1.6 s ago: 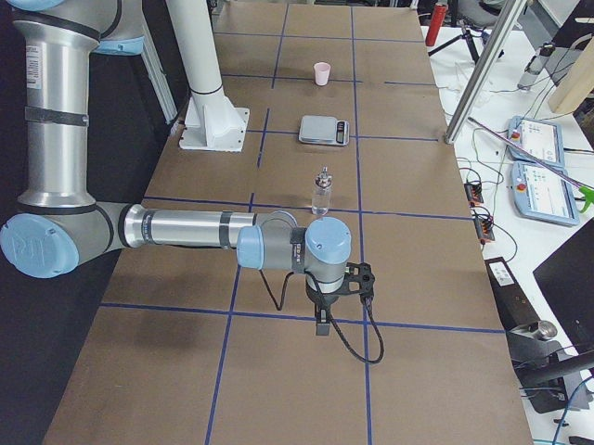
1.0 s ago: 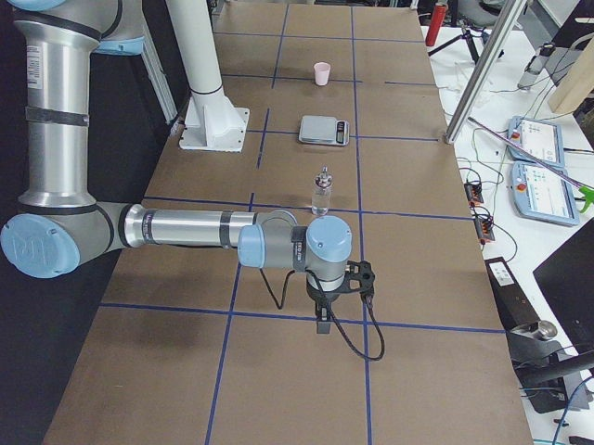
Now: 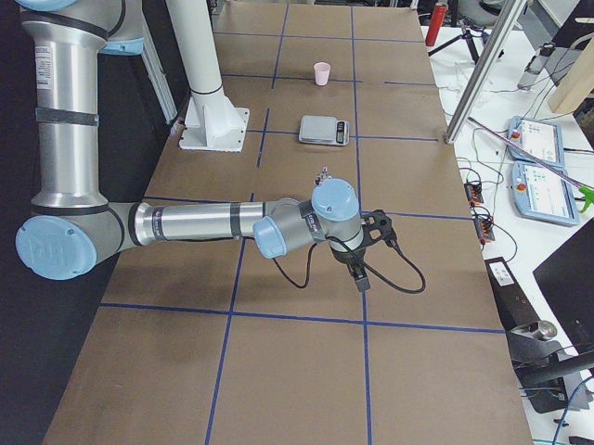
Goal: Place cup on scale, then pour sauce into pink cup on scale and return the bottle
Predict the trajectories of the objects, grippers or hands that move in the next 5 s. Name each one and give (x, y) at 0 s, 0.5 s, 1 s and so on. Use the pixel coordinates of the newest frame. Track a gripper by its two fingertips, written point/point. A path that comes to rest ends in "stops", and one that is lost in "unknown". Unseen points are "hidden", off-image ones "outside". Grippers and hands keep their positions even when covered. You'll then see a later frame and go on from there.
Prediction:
pink cup: (322, 73) (322, 73) (322, 73) (322, 73) (322, 73) (322, 73) (322, 73) (324, 81) (328, 94) (330, 106) (328, 117)
left gripper: outside outside (347, 31)/(351, 26) (338, 47)/(341, 42) (328, 64)/(330, 60) (326, 65)/(327, 61) (324, 66)/(325, 63) (325, 74)/(326, 71) (328, 85)/(328, 83) (330, 97)/(330, 94) (328, 107)/(329, 104)

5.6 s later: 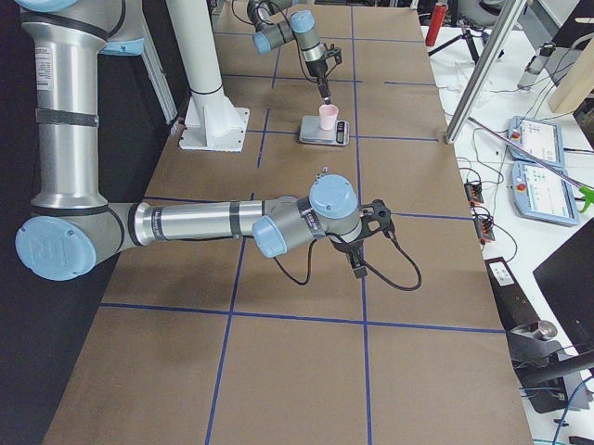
right gripper: (361, 277)/(358, 265) (345, 240)/(343, 228) (329, 203)/(327, 191) (313, 166)/(312, 155) (308, 182)/(308, 165) (303, 199)/(304, 176) (306, 203)/(307, 180) (310, 204)/(311, 182) (313, 206)/(315, 184) (319, 206)/(321, 184) (325, 205)/(327, 184)

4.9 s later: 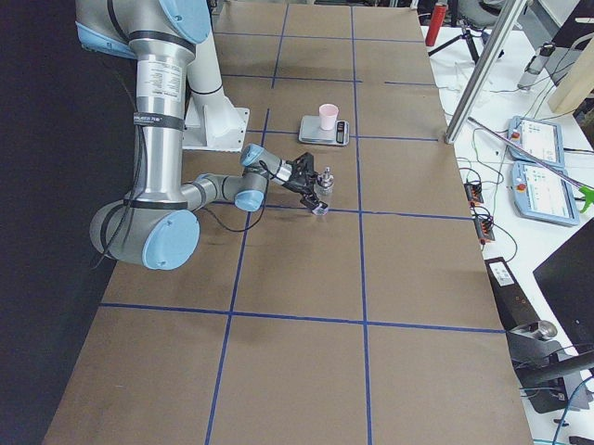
clear glass sauce bottle: (323, 194) (325, 189) (329, 179) (333, 168) (340, 156) (342, 134) (341, 128) (340, 126) (341, 123) stops
right gripper: (325, 206)/(327, 184) (330, 198)/(329, 180) (335, 186)/(333, 169) (341, 174)/(338, 158) (348, 162)/(345, 146) (350, 137)/(345, 126) (348, 127)/(343, 118) (345, 125)/(343, 115) (342, 125)/(346, 113) stops

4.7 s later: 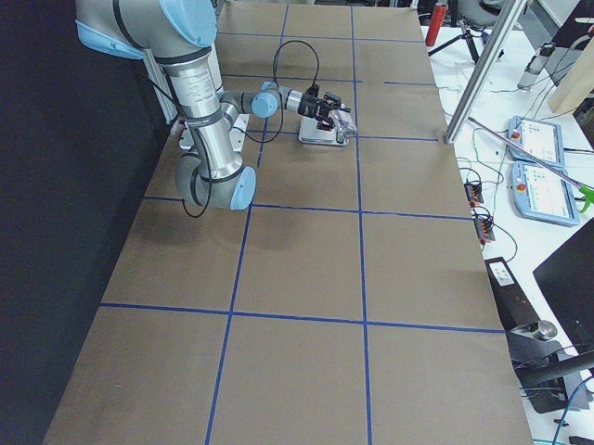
clear glass sauce bottle: (342, 121) (342, 121) (342, 121) (342, 121) (342, 120) (342, 120) (342, 118) (342, 114) (343, 103) (338, 115) (332, 134)
right gripper: (339, 125)/(349, 110) (339, 125)/(350, 110) (339, 125)/(350, 110) (339, 125)/(349, 110) (339, 125)/(349, 110) (340, 123)/(349, 109) (342, 121)/(348, 108) (350, 113)/(346, 105) (351, 106)/(345, 97) (346, 121)/(342, 109) (339, 142)/(337, 127)

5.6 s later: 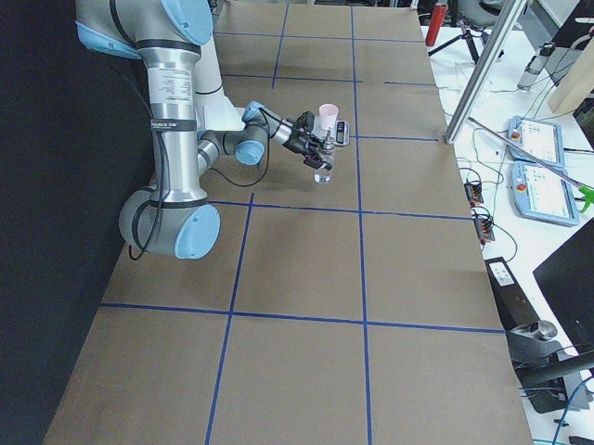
clear glass sauce bottle: (325, 158) (323, 165) (322, 173) (321, 180) (320, 183) (320, 183) (319, 183) (318, 183) stops
right gripper: (330, 168)/(330, 150) (329, 175)/(329, 158) (327, 183)/(327, 165) (325, 189)/(326, 171) (325, 192)/(326, 175) (324, 193)/(325, 175) (322, 193)/(323, 174) (318, 192)/(320, 172) (315, 191)/(316, 170) (311, 192)/(313, 171) (308, 193)/(309, 172)

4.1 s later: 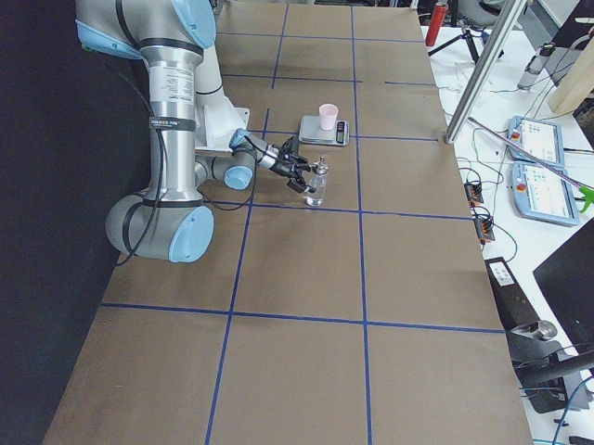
right gripper: (314, 191)/(316, 170) (310, 192)/(312, 171) (307, 192)/(307, 172) (299, 183)/(299, 163) (291, 174)/(290, 155) (307, 167)/(306, 151) (327, 159)/(325, 147) (347, 151)/(344, 143) (359, 213)/(359, 203) (369, 285)/(373, 272) (354, 307)/(357, 294)

